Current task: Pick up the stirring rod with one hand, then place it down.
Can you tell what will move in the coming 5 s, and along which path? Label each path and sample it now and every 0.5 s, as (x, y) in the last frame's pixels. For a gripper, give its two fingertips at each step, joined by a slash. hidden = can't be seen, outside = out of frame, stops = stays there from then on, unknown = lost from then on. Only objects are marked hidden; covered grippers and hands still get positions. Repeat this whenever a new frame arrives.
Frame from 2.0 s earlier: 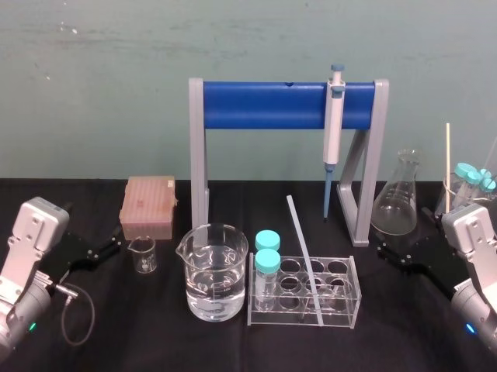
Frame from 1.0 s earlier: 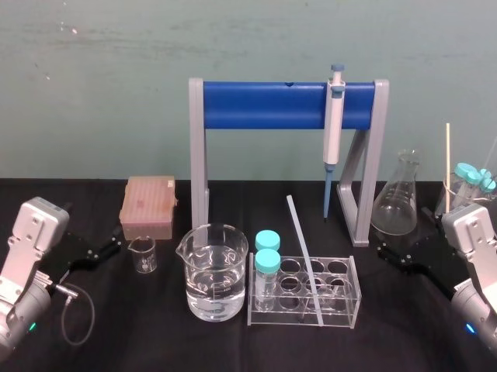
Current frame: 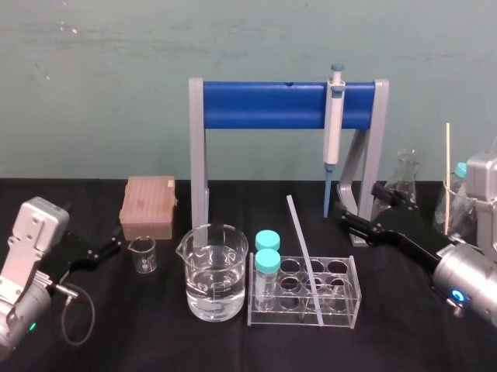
white stirring rod: (305, 260) (305, 260) (305, 260) (305, 260) (305, 260) (306, 261) (305, 255) (306, 245) (325, 196) (346, 143) (345, 145)
robot's right gripper: (333, 203)/(369, 186) (289, 220)/(322, 200) (270, 230)/(302, 209) (270, 232)/(302, 210) (275, 227)/(296, 213) (285, 222)/(291, 219) (287, 218)/(290, 216) (286, 209)/(289, 206) (317, 150)/(320, 148) (343, 101)/(347, 99) (341, 104)/(345, 102)

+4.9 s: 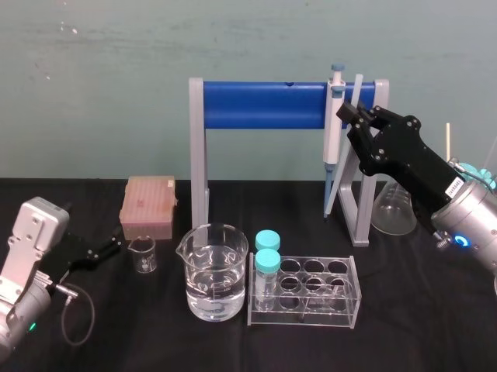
white stirring rod: (346, 144) (344, 147) (342, 149) (341, 152) (340, 153) (338, 155) (336, 157) (335, 159) (327, 185) (320, 211) (314, 232)
robot's right gripper: (342, 104)/(345, 101) (339, 107)/(343, 104) (338, 110)/(341, 107) (336, 112)/(339, 110) (335, 113)/(338, 111) (333, 114)/(336, 112) (331, 118)/(334, 115) (329, 119)/(332, 117) (316, 161)/(319, 159) (308, 183)/(311, 180) (302, 197)/(305, 194)

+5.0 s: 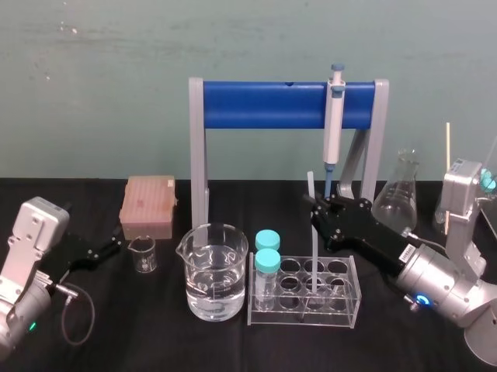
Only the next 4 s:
white stirring rod: (314, 232) (311, 240) (308, 247) (307, 252) (303, 260) stops
robot's right gripper: (302, 197)/(305, 194) (299, 204)/(302, 202) (294, 212)/(297, 210) (291, 218)/(294, 216) (287, 219)/(294, 213) (278, 224)/(300, 206) (344, 190)/(385, 176) (390, 209)/(435, 203) (389, 208)/(434, 201)

